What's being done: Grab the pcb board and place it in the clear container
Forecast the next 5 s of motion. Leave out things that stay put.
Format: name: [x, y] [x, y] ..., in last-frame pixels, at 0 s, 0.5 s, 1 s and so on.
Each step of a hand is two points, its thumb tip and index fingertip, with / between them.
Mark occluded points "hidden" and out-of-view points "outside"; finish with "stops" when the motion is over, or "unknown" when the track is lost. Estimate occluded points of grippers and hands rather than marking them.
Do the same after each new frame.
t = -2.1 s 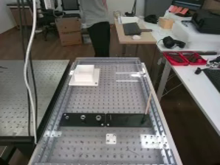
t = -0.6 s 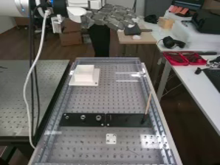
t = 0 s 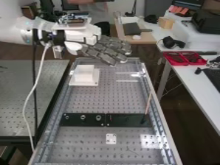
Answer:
five-fingered robot hand: [116, 45]/[131, 47] [115, 66]/[127, 73] [114, 84]/[126, 96] [113, 97]/[127, 112] [114, 101]/[129, 116] [115, 104]/[130, 119] [116, 107]/[131, 122] [116, 107]/[132, 121] [115, 105]/[132, 117] [115, 104]/[133, 113] [116, 105]/[134, 114]
human hand, black glove on the left: [111, 0]/[114, 1] [110, 7]/[115, 8] [111, 14]/[116, 16] [112, 19]/[117, 21] [112, 21]/[117, 23] [113, 24]/[117, 25] [113, 25]/[118, 27] [113, 25]/[118, 27] [113, 25]/[118, 26] [113, 26]/[118, 27] [113, 26]/[118, 28]

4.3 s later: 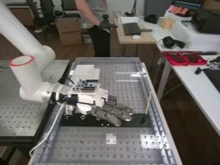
five-fingered robot hand: [115, 104]/[133, 113] [115, 105]/[133, 114] [116, 106]/[134, 115] [116, 107]/[135, 116] [117, 108]/[135, 117] [117, 108]/[136, 117] [117, 108]/[135, 117] [112, 93]/[136, 93] [106, 54]/[131, 34] [109, 48]/[134, 32] [113, 46]/[138, 35]
human hand, black glove on the left: [113, 25]/[118, 27] [113, 26]/[118, 28] [113, 27]/[118, 29] [114, 27]/[119, 29] [114, 28]/[119, 30] [114, 28]/[119, 30] [114, 26]/[119, 28] [112, 9]/[118, 9] outside outside [114, 9]/[120, 8]

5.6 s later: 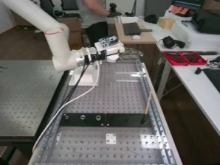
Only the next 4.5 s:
five-fingered robot hand: [122, 59]/[143, 54] [125, 65]/[143, 62] [127, 66]/[144, 64] [123, 53]/[140, 52] [118, 41]/[136, 41] [109, 31]/[128, 32] [104, 24]/[124, 24] [103, 19]/[123, 20] [102, 21]/[122, 22] [102, 18]/[122, 18]

